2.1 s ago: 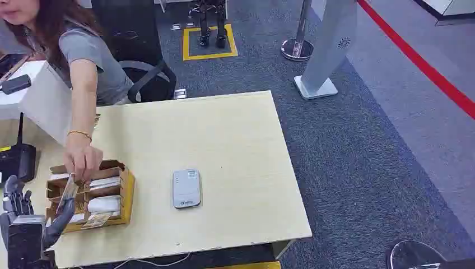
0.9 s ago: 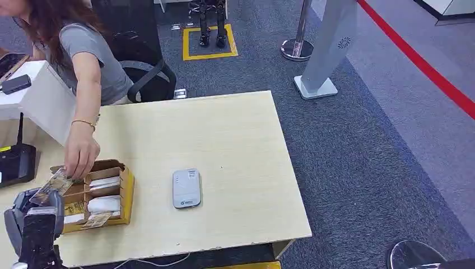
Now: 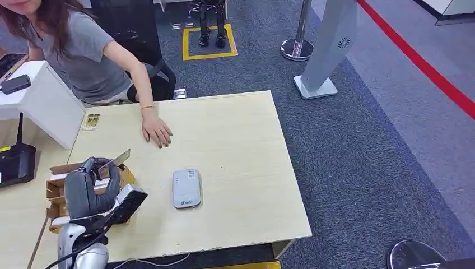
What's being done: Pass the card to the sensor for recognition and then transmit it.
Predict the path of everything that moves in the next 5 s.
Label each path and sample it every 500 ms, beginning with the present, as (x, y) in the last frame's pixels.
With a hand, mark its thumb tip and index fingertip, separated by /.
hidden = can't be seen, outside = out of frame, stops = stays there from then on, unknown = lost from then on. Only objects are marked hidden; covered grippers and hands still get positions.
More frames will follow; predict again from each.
yellow printed card: (114, 161) hidden hidden hidden hidden hidden (118, 138) (95, 127) (79, 104) (98, 107) (116, 118)
left robot hand: (113, 165)/(106, 161) (140, 163)/(138, 156) (152, 170)/(151, 162) (164, 176)/(164, 169) (175, 182)/(176, 174) (175, 181)/(177, 173) (138, 159)/(139, 151) (92, 132)/(91, 124) (76, 122)/(72, 98) (83, 128)/(74, 89) (112, 148)/(99, 108)
human hand on the right: (147, 140)/(160, 147) (147, 140)/(160, 147) (147, 140)/(160, 147) (147, 140)/(160, 147) (147, 140)/(160, 147) (147, 140)/(160, 147) (130, 122)/(146, 136) (101, 112)/(107, 123) (88, 99)/(86, 105) (102, 102)/(104, 108) (116, 114)/(119, 122)

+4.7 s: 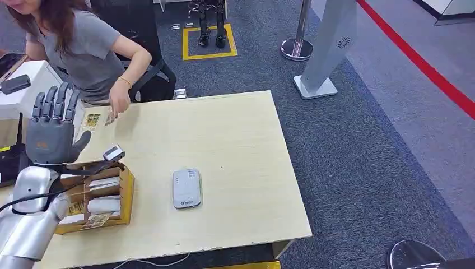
left robot hand: (88, 133)/(76, 91) (128, 158)/(114, 120) (141, 171)/(129, 134) (145, 212)/(140, 176) (138, 227)/(141, 191) (134, 235)/(138, 195) (126, 242)/(130, 199) (111, 241)/(112, 198) (101, 240)/(100, 196) (98, 240)/(95, 196) (97, 237)/(93, 194)
human hand on the right: (112, 110)/(116, 117) (118, 117)/(121, 125) (113, 123)/(120, 124) (120, 138)/(124, 143) stops

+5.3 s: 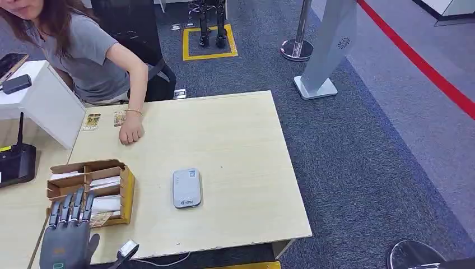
yellow printed card: (96, 220) (96, 220) (96, 220) (96, 220) (96, 220) (97, 218) hidden (88, 181) (78, 140) (54, 122) (45, 116)
left robot hand: (96, 236)/(92, 193) (99, 234)/(94, 192) (98, 236)/(93, 195) (97, 236)/(92, 195) (96, 233)/(90, 193) (99, 224)/(97, 209) (97, 217)/(95, 207) (88, 187)/(86, 179) (76, 149)/(74, 141) (53, 130)/(50, 122) (46, 125)/(41, 110)
human hand on the right: (120, 138)/(124, 143) (120, 138)/(124, 143) (120, 138)/(124, 143) (120, 138)/(124, 143) (120, 138)/(124, 143) (120, 138)/(124, 143) (120, 138)/(124, 143) (115, 129)/(118, 140) (95, 114)/(96, 130) (62, 111)/(66, 118) (53, 108)/(57, 113)

